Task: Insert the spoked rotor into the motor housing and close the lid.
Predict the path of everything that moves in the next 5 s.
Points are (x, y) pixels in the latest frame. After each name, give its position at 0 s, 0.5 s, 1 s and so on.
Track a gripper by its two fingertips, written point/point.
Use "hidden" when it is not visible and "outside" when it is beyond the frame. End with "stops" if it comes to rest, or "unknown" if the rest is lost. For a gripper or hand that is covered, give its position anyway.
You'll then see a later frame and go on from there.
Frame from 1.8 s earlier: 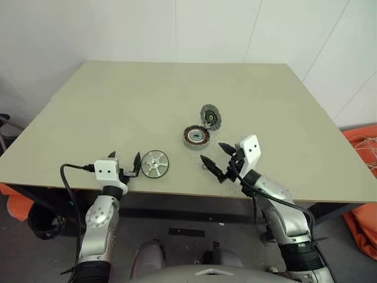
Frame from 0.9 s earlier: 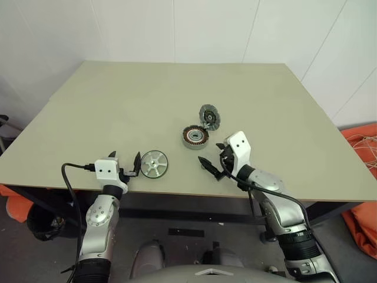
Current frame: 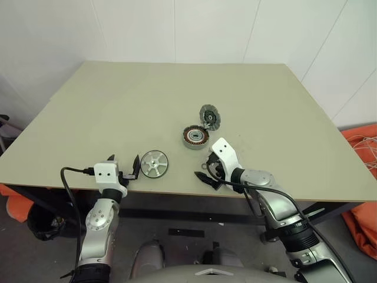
right gripper: (194, 172)/(210, 156) (199, 167)/(206, 162) (197, 164)/(203, 160) (187, 140)/(191, 136) (189, 138)/(193, 134) (190, 136)/(194, 133) (184, 135)/(188, 131) (189, 135)/(193, 132) stops

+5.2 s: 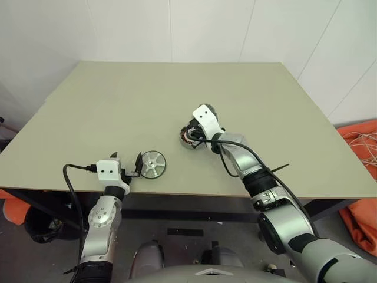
left gripper: (117, 152)/(141, 152) (117, 152)/(141, 152) (117, 152)/(141, 152) (117, 153)/(141, 153) (117, 153)/(140, 154) (117, 154)/(140, 154) (117, 153)/(140, 154) (116, 154)/(140, 154) (120, 155)/(143, 156) (135, 162)/(150, 165) (152, 156)/(151, 164)

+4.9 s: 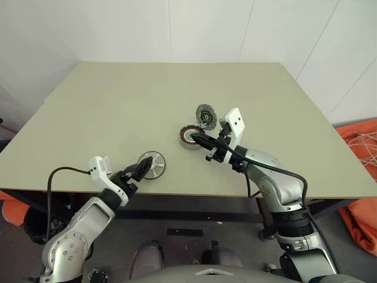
silver spoked rotor: (154, 165) (155, 164) (156, 161) (156, 160) (158, 160) (169, 140) (183, 131) (193, 132) (196, 134) stops
left gripper: (152, 156)/(151, 165) (153, 155)/(152, 162) (157, 154)/(155, 159) (157, 157)/(156, 162) (154, 157)/(153, 162) (164, 138)/(163, 143) (178, 129)/(177, 134) (188, 129)/(187, 134) (191, 131)/(190, 136) (192, 128)/(190, 135) (192, 121)/(189, 133)

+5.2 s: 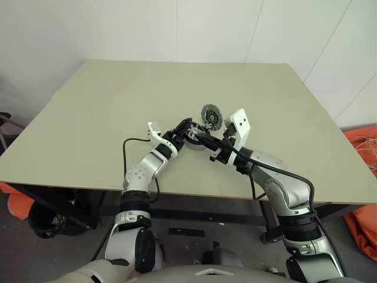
left gripper: (192, 119)/(188, 133) (191, 122)/(188, 133) (179, 126)/(178, 131) (162, 134)/(162, 137) (174, 151)/(174, 153) (178, 153)/(177, 155) (179, 153)/(178, 155) stops
right gripper: (195, 136)/(197, 133) (195, 135)/(197, 133) (196, 135)/(198, 133) (195, 134)/(197, 132) (183, 132)/(186, 130) (174, 138)/(177, 136) (177, 134)/(180, 132) (179, 135)/(182, 133) (183, 140)/(186, 137) (183, 138)/(185, 136) (197, 136)/(196, 132)

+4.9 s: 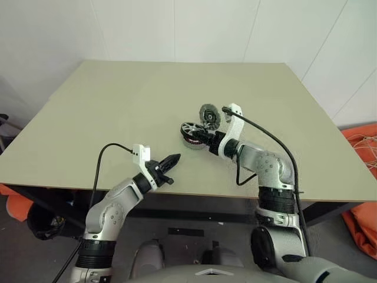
silver spoked rotor: (193, 131) (193, 131) (193, 131) (193, 131) (193, 131) (193, 131) (194, 131) (194, 130) (192, 131) (191, 130) (188, 120)
right gripper: (191, 134)/(193, 131) (217, 146)/(209, 136) (227, 143)/(219, 125) (211, 134)/(200, 118) (202, 146)/(192, 132) (199, 148)/(189, 134) (196, 145)/(187, 132) (193, 142)/(184, 129) (193, 141)/(189, 132) (192, 137)/(192, 133) (191, 129)/(191, 124)

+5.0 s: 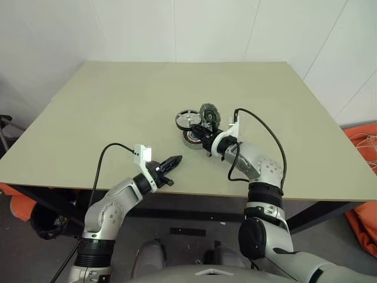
silver spoked rotor: (188, 120) (193, 127) (195, 130) (196, 133) (195, 134) (196, 134) (196, 134) (195, 134) stops
right gripper: (191, 129)/(191, 124) (195, 135)/(195, 131) (197, 138)/(197, 133) (198, 139)/(197, 132) (201, 141)/(200, 129) (200, 134)/(201, 131) (190, 135)/(193, 132) (194, 135)/(197, 133) (193, 135)/(196, 132) (189, 135)/(192, 132) (183, 143)/(190, 134)

